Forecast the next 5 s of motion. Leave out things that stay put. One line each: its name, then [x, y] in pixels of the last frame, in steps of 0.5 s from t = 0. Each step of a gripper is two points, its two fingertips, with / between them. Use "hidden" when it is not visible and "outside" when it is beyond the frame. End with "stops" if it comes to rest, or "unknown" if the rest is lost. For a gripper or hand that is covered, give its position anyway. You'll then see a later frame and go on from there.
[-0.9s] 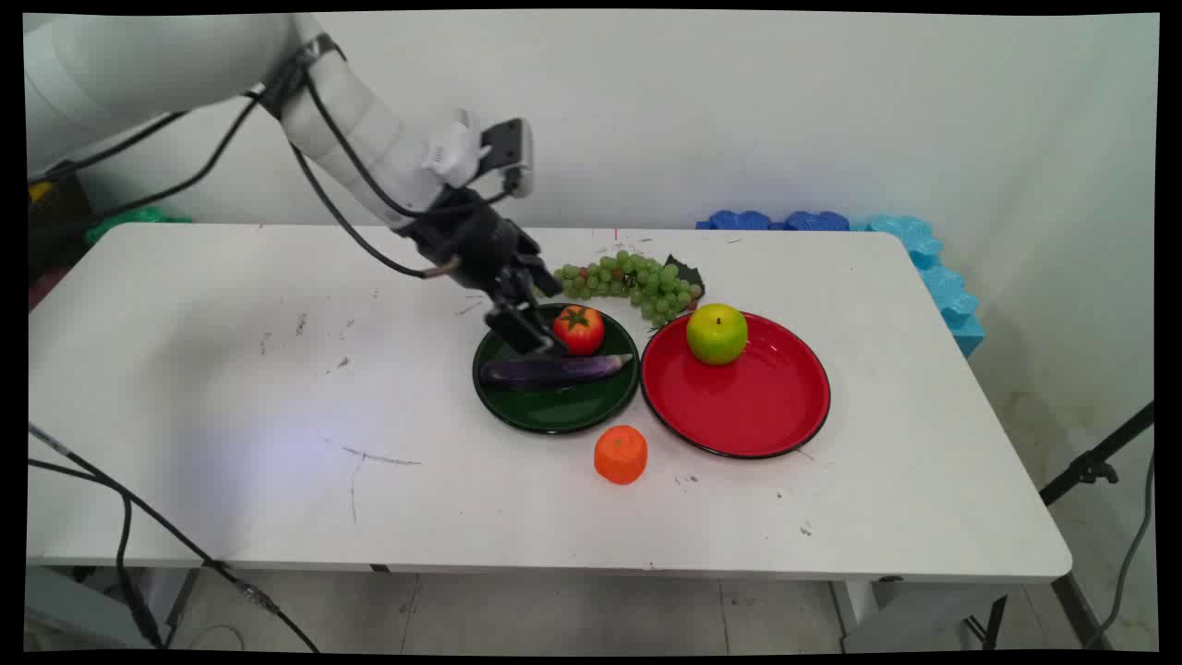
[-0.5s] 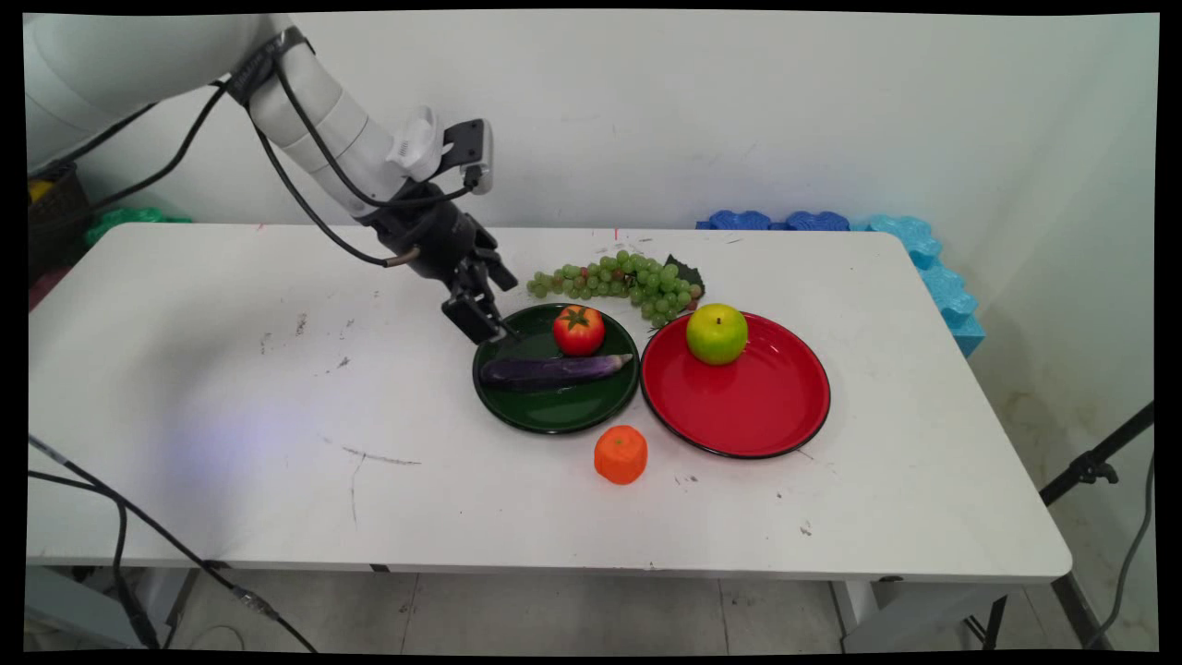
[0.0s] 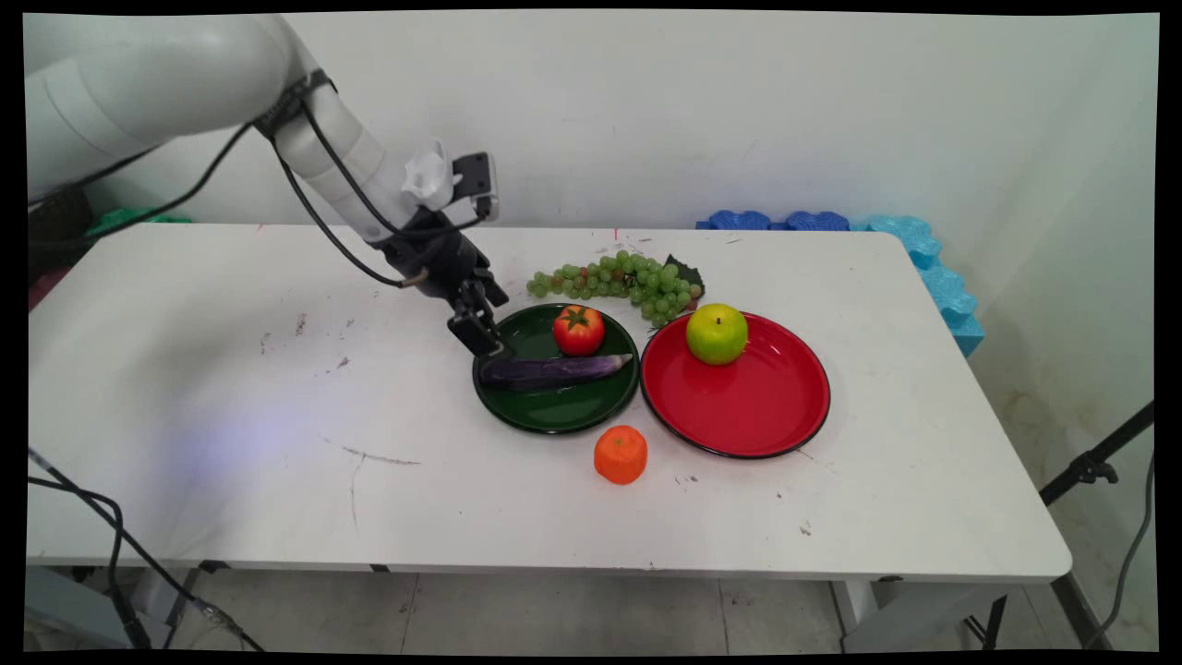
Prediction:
purple eggplant: [554, 371] [554, 371] [554, 371] [553, 370] [561, 358] [575, 375] [590, 412] [606, 449] [612, 493] [614, 511] [615, 514]
robot gripper: [495, 353]/[504, 301] [512, 369]/[517, 325] [522, 383]/[525, 343] [527, 385]/[529, 357] [537, 371]/[539, 348] [548, 385]/[550, 362] [558, 420]/[562, 396] [569, 456]/[574, 430] [571, 501]/[579, 475] [574, 520]/[581, 494] [578, 523]/[584, 497]

